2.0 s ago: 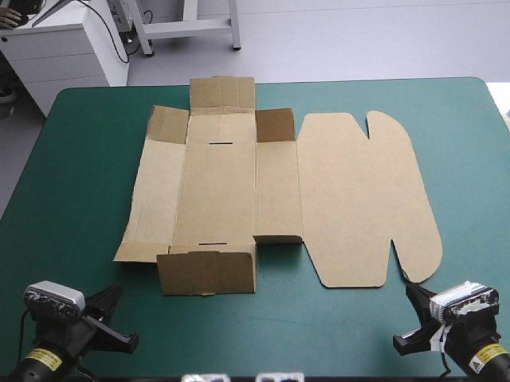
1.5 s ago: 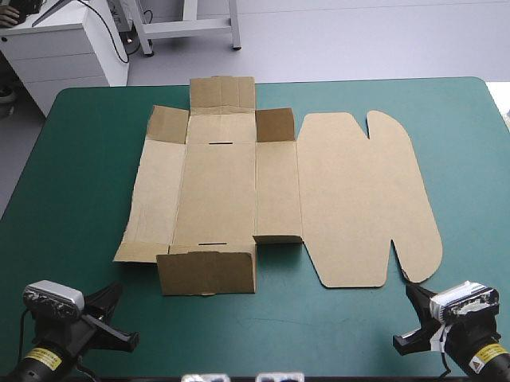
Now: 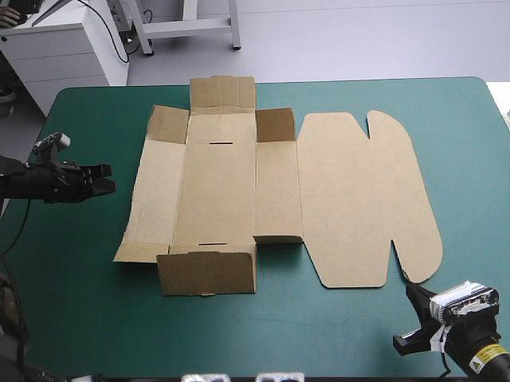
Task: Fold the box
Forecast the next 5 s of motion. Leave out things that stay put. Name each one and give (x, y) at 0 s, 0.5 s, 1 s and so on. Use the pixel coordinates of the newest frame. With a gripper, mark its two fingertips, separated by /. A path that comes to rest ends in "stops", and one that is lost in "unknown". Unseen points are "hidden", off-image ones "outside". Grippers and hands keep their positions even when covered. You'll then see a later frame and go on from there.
brown cardboard box: (280, 193) (280, 193) (280, 193) (277, 192) (273, 191) (270, 184) (258, 226) (251, 241) (283, 251) (295, 251) (293, 252)
left gripper: (114, 184)/(114, 189) (138, 190)/(127, 199) (160, 196)/(140, 208) (159, 200)/(146, 207) (157, 203)/(152, 206) (161, 172)/(157, 174) (171, 143)/(169, 141) (196, 143)/(195, 139) (239, 143)/(239, 140) (247, 140)/(247, 144) (245, 142)/(245, 146)
right gripper: (407, 286)/(412, 283) (407, 286)/(412, 283) (407, 286)/(412, 283) (407, 286)/(412, 283) (407, 286)/(412, 283) (407, 286)/(412, 283) (407, 286)/(412, 283) (407, 286)/(412, 283) (407, 286)/(412, 283) (406, 279)/(411, 276) (399, 221)/(402, 217)

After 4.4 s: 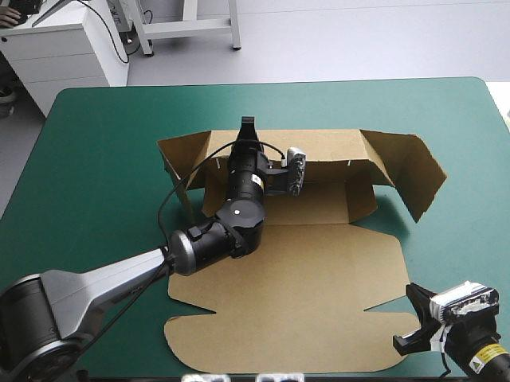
brown cardboard box: (295, 251) (293, 251) (292, 252) (291, 253) (289, 254) (283, 257) (281, 258) stops
right gripper: (407, 286)/(412, 283) (400, 229)/(403, 225) (393, 171)/(395, 167) (385, 114)/(386, 110) (373, 139)/(373, 135) (370, 167)/(369, 162) (363, 197)/(362, 192) (359, 201)/(358, 196) (355, 222)/(354, 217) (349, 214)/(348, 209) (332, 218)/(334, 212)

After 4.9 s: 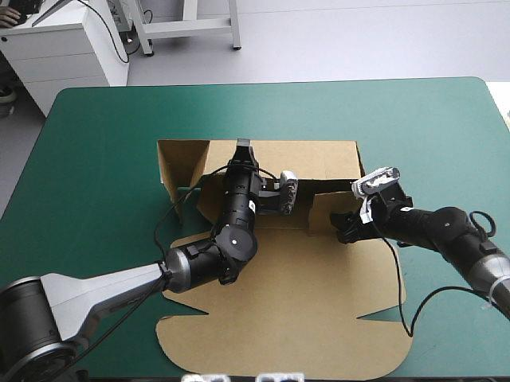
brown cardboard box: (278, 259) (284, 257) (288, 255) (290, 252) (291, 247) (289, 242) (287, 237) (289, 242) (291, 249) (294, 255) (305, 254)
left gripper: (245, 149)/(245, 154) (245, 149)/(245, 154) (245, 148)/(245, 154) (250, 147)/(249, 167) (243, 147)/(240, 174) (226, 148)/(220, 170) (209, 149)/(200, 166) (165, 151)/(159, 164) (116, 152)/(115, 162) (69, 154)/(73, 161) (71, 155)/(74, 162)
right gripper: (331, 220)/(332, 214) (339, 203)/(349, 197) (347, 191)/(357, 187) (350, 185)/(357, 182) (348, 180)/(355, 177) (346, 177)/(352, 174) (343, 174)/(349, 172) (344, 171)/(351, 169) (346, 168)/(353, 166) (349, 165)/(355, 164) (355, 162)/(362, 161)

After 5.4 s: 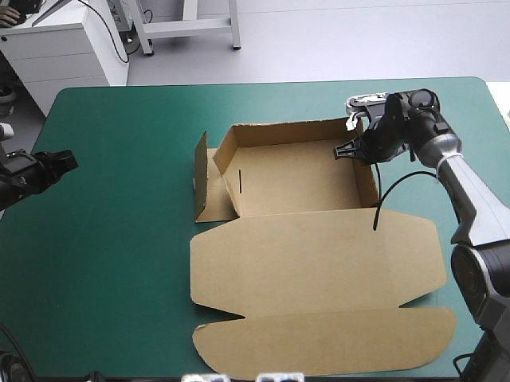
brown cardboard box: (313, 252) (311, 256) (312, 257) (311, 255) (310, 253) (284, 235) (287, 223) (302, 222) (310, 224) (316, 227) (320, 231)
left gripper: (72, 155)/(75, 162) (73, 157)/(76, 163) (75, 157)/(77, 163) (78, 156)/(80, 162) (80, 156)/(83, 161) (121, 164)/(123, 169) (175, 168)/(176, 173) (200, 163)/(200, 168) (208, 158)/(208, 163) (212, 156)/(212, 161) (217, 155)/(218, 160)
right gripper: (360, 160)/(367, 159) (352, 164)/(361, 163) (340, 168)/(371, 162) (345, 168)/(365, 164) (350, 168)/(360, 165) (344, 157)/(351, 155) (348, 144)/(355, 143) (356, 141)/(362, 139) (361, 142)/(367, 140) (363, 145)/(369, 143) (366, 147)/(372, 146)

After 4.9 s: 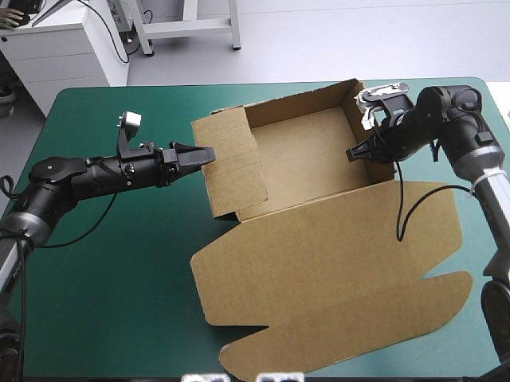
brown cardboard box: (320, 231) (320, 231) (325, 234) (311, 230) (304, 226) (288, 228) (292, 251) (289, 254) stops
left gripper: (214, 152)/(215, 157) (229, 168)/(229, 173) (244, 184)/(242, 188) (236, 187)/(227, 191) (217, 182)/(206, 185) (206, 165)/(199, 165) (221, 178)/(213, 178) (218, 194)/(209, 193) (219, 195)/(206, 193) (225, 192)/(200, 189) (223, 162)/(191, 162)
right gripper: (366, 147)/(372, 146) (366, 147)/(372, 146) (359, 145)/(365, 143) (347, 144)/(353, 141) (348, 143)/(355, 141) (347, 151)/(354, 150) (343, 175)/(350, 174) (340, 188)/(348, 186) (336, 190)/(349, 188) (323, 190)/(350, 186) (321, 170)/(352, 166)

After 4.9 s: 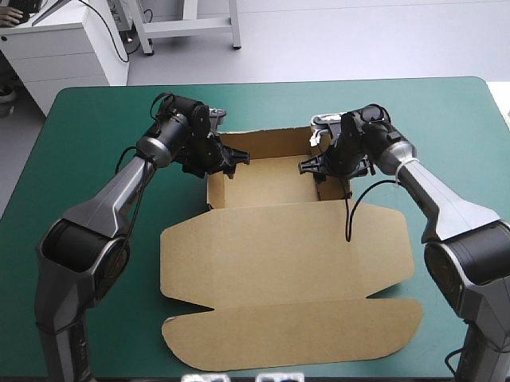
brown cardboard box: (287, 251) (287, 251) (287, 251) (287, 251) (287, 251) (337, 224) (415, 183) (444, 185) (440, 196) stops
left gripper: (232, 177)/(199, 176) (195, 121)/(167, 122) (126, 82)/(105, 76) (95, 187)/(93, 189) (106, 276)/(110, 280) (117, 305)/(121, 308) stops
right gripper: (319, 181)/(349, 177) (328, 142)/(358, 138) (323, 150)/(355, 145) (326, 182)/(356, 178) (334, 194)/(348, 191) (393, 171)/(398, 170) (482, 134)/(483, 134) (501, 142)/(508, 145) (489, 125)/(508, 130) (431, 114)/(447, 115) (375, 136)/(382, 133)

